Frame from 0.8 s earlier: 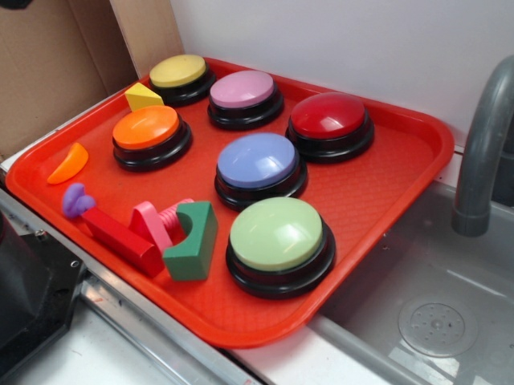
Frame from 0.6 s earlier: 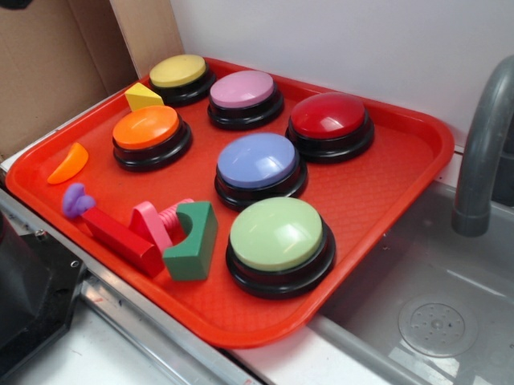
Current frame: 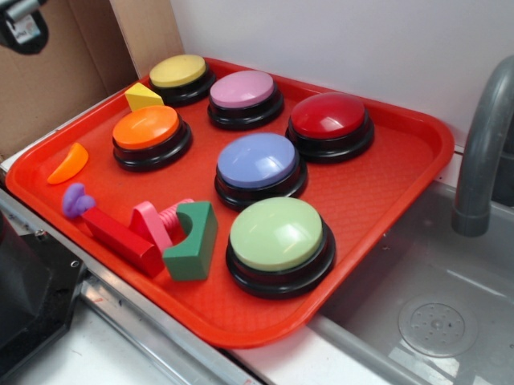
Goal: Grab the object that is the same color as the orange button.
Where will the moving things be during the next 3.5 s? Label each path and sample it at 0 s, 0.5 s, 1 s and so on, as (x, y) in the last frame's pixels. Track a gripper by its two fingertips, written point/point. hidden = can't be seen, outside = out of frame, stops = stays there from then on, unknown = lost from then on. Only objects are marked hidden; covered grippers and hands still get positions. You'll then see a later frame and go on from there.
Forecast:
robot's right gripper: (4, 28)/(39, 42) (18, 70)/(51, 85) (20, 107)/(57, 125) (29, 134)/(68, 149) (42, 157)/(81, 172) (57, 164)/(93, 178) (67, 165)/(90, 173) (65, 168)/(86, 175)

